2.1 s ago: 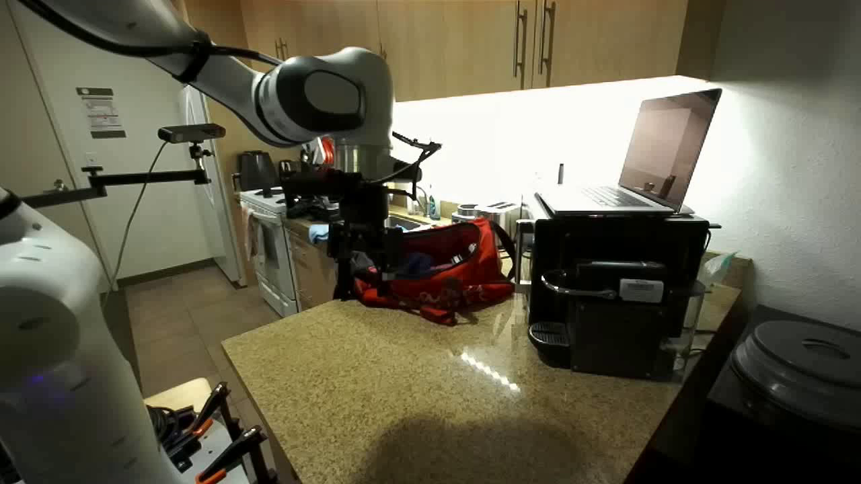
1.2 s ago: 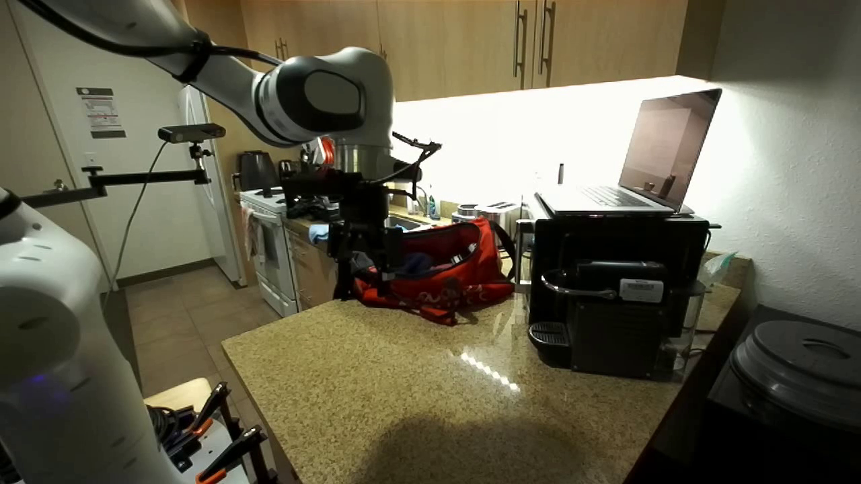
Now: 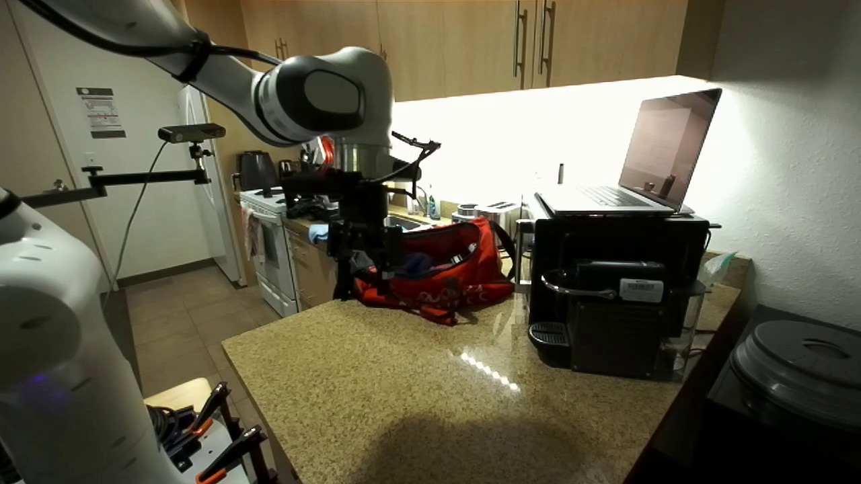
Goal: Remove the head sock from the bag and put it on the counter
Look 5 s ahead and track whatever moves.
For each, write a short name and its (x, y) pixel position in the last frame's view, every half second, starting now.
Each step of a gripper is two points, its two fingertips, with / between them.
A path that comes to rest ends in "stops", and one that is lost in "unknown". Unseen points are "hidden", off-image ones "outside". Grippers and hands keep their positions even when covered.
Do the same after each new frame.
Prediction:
gripper: (382, 294)/(346, 285) (379, 279)/(342, 274) (382, 265)/(344, 263) (387, 250)/(350, 251) (389, 246)/(354, 248) (386, 245)/(352, 248) (388, 238)/(355, 241) (393, 236)/(362, 238) (405, 239)/(374, 242) stops

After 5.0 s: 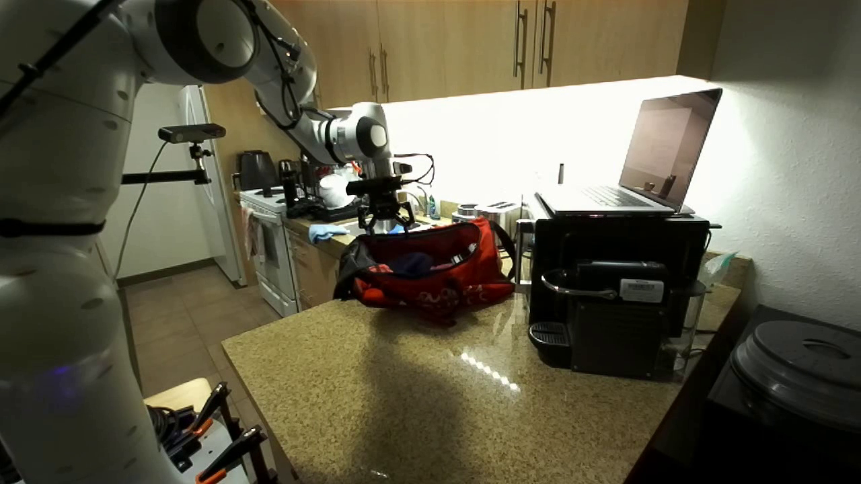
gripper: (406, 240)/(376, 243) (408, 240)/(377, 243) (410, 239)/(382, 242) (409, 238)/(381, 241) (409, 237)/(383, 240) (415, 247)/(388, 250) (418, 254)/(391, 257) (418, 257)/(392, 260) (420, 262)/(394, 265) (423, 264)/(397, 267) (420, 269)/(405, 270)

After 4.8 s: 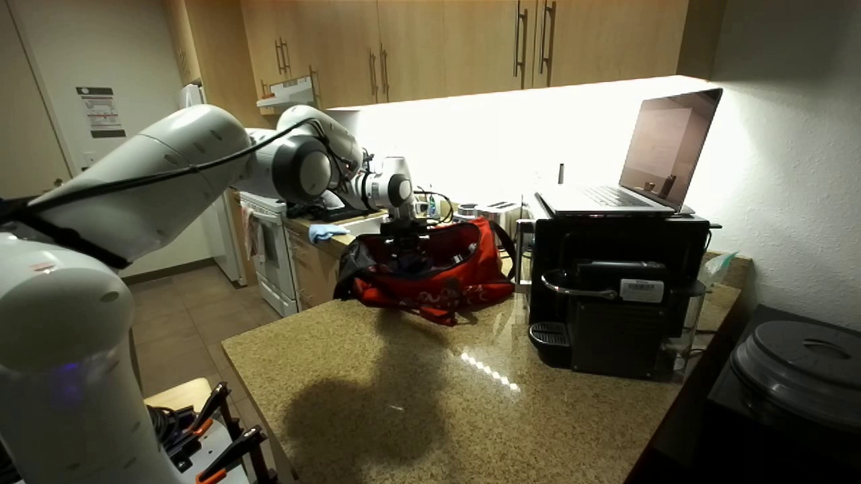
dark navy head sock: (412, 266) (411, 267) (409, 265) (408, 261) (406, 257) (401, 257) (396, 255) (391, 252) (383, 254) (376, 256) (364, 267)
gripper: (422, 268)/(402, 270) (416, 269)/(409, 270) (413, 262)/(412, 262) (413, 247)/(411, 247) (409, 240)/(408, 240) (400, 238)/(399, 238) (388, 233)/(387, 233) (381, 228)/(380, 228) (375, 229)/(373, 229) (363, 234)/(362, 234) (352, 237)/(350, 237)

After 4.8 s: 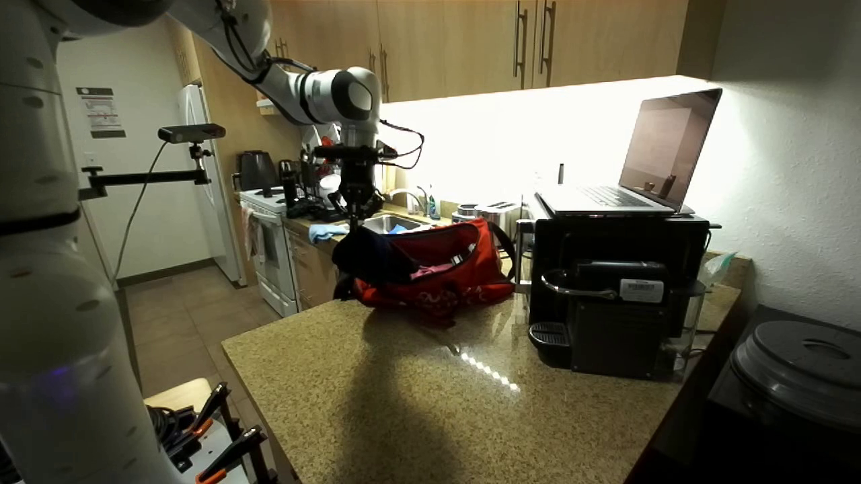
dark navy head sock: (371, 257) (353, 281) (352, 285) (372, 282) (390, 283) (406, 285) (419, 293) (425, 300) (427, 308) (429, 316) (425, 330)
gripper: (356, 236)/(354, 236) (351, 237)/(349, 237) (351, 238)/(350, 237) (367, 234)/(366, 234) (389, 230)/(387, 229) (403, 233)/(402, 233) (419, 238)/(417, 237) (416, 240)/(415, 240) (417, 244)/(416, 244) (418, 254)/(417, 253) (410, 268)/(410, 267)

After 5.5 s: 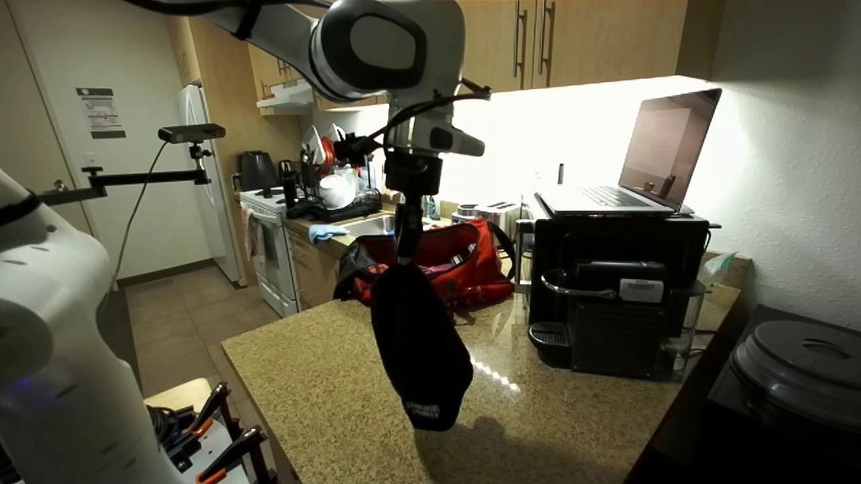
dark navy head sock: (421, 346) (424, 373) (440, 384) (434, 401) (426, 406) (426, 404) (425, 415) (417, 446) (408, 465) stops
gripper: (401, 278)/(401, 277) (399, 298)/(400, 297) (414, 306)/(414, 305) (407, 328)/(408, 326) (400, 332)/(401, 330) (398, 329)/(399, 327) (398, 329)/(399, 327) (394, 335)/(403, 320) (389, 307)/(398, 282) (395, 260)/(387, 244) (394, 248)/(375, 236)

